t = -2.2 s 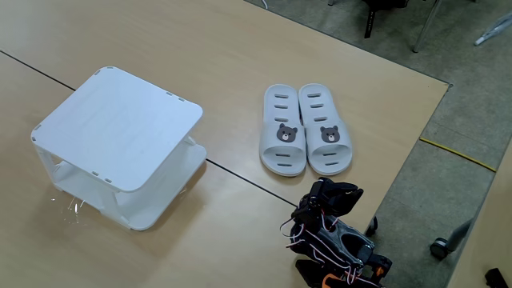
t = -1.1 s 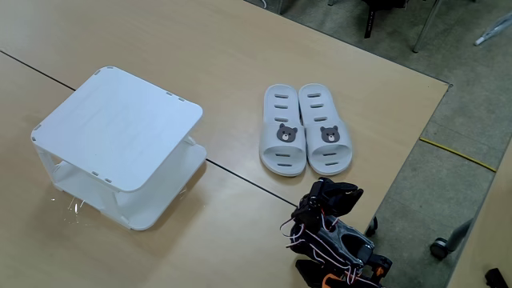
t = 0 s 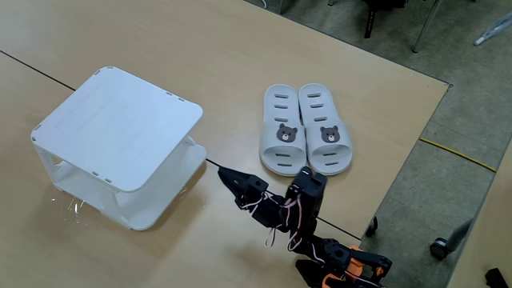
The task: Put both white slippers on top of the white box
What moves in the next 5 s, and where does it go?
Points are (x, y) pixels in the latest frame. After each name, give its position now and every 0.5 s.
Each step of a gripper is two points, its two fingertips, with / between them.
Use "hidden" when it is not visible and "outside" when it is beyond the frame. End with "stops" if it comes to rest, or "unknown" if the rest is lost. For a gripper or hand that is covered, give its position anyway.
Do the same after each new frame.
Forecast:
white slipper with bear face: (282, 130) (282, 130) (282, 130) (282, 130) (282, 128) (282, 127) (282, 126) (283, 99) (284, 56) (222, 84) (144, 130)
black robot gripper: (219, 166)/(218, 171) (233, 174)/(232, 178) (278, 158)/(278, 166) (286, 142)/(284, 156) (284, 139)/(282, 155) (282, 127)/(277, 147) (283, 117)/(280, 132) (286, 89)/(283, 101) (288, 47)/(285, 59) (234, 73)/(234, 84) (165, 115)/(170, 126)

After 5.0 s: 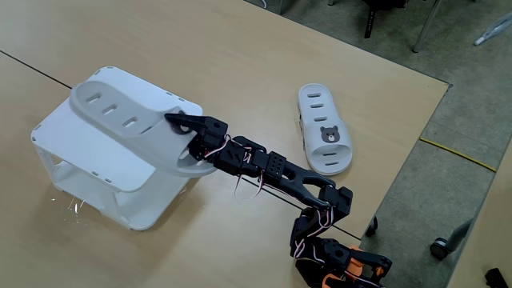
white slipper with bear face: (144, 130) (111, 150) (98, 128) (98, 137) (98, 143) (98, 145) (102, 147) (106, 148) stops
black robot gripper: (165, 115)/(170, 126) (120, 133)/(128, 142) (106, 113)/(113, 124) (105, 121)/(112, 132) (104, 128)/(112, 139) (108, 129)/(117, 146) (120, 129)/(129, 149) (138, 135)/(148, 157) (166, 136)/(172, 157) (216, 119)/(214, 128) (251, 123)/(246, 125)

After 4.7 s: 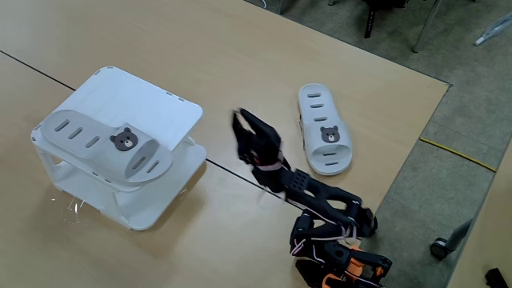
white slipper with bear face: (325, 130) (325, 130) (325, 130) (325, 130) (325, 129) (325, 129) (325, 129) (325, 128) (328, 98) (306, 44) (196, 74)
black robot gripper: (241, 109)/(234, 111) (260, 132)/(256, 135) (291, 151)/(289, 158) (321, 157)/(319, 165) (327, 149)/(325, 161) (329, 145)/(327, 158) (331, 133)/(327, 149) (330, 124)/(327, 135) (334, 91)/(329, 98) (314, 42)/(309, 49) (216, 62)/(215, 72)

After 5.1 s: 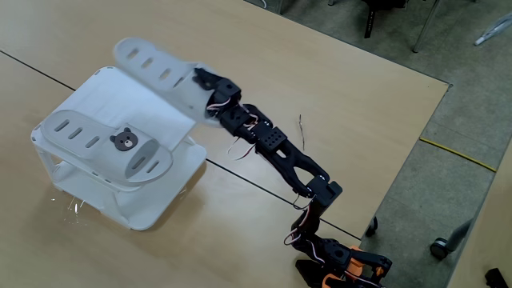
white slipper with bear face: (172, 82) (146, 96) (127, 93) (127, 94) (135, 102) (136, 107) stops
black robot gripper: (195, 68)/(195, 78) (170, 80)/(173, 90) (146, 78)/(148, 88) (145, 78)/(148, 89) (149, 85)/(152, 95) (150, 87)/(155, 108) (154, 92)/(160, 113) (163, 98)/(168, 117) (175, 102)/(176, 117) (182, 104)/(182, 111) (232, 72)/(227, 75)

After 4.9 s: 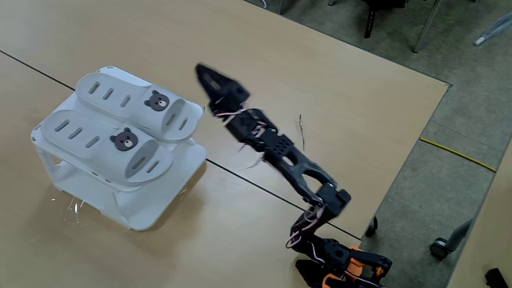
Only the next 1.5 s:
black robot gripper: (200, 63)/(196, 66) (358, 110)/(350, 110) (295, 137)/(290, 137) (353, 184)/(358, 188)

